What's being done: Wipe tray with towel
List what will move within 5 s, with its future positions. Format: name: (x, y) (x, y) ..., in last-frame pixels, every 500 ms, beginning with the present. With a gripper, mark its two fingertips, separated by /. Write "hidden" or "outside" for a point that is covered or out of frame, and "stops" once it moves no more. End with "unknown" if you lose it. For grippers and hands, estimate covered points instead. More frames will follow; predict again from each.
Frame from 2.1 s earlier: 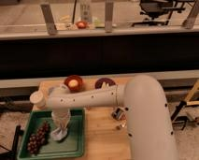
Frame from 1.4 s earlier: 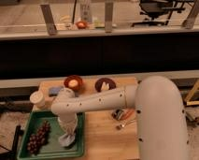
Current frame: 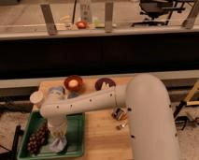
light blue towel: (58, 144) (65, 139) (61, 133) (57, 137) (65, 141) (65, 132) (56, 133) (57, 134) (61, 134) stops
robot's right gripper: (60, 135)/(59, 135) (68, 130)/(66, 130) (63, 121)/(61, 121) (55, 130)/(53, 131) (67, 131)/(65, 131) (69, 122)/(68, 122) (57, 124)/(56, 124) (59, 135)/(58, 136) (70, 129)/(69, 129) (64, 124)/(63, 125) (63, 125)/(62, 125)

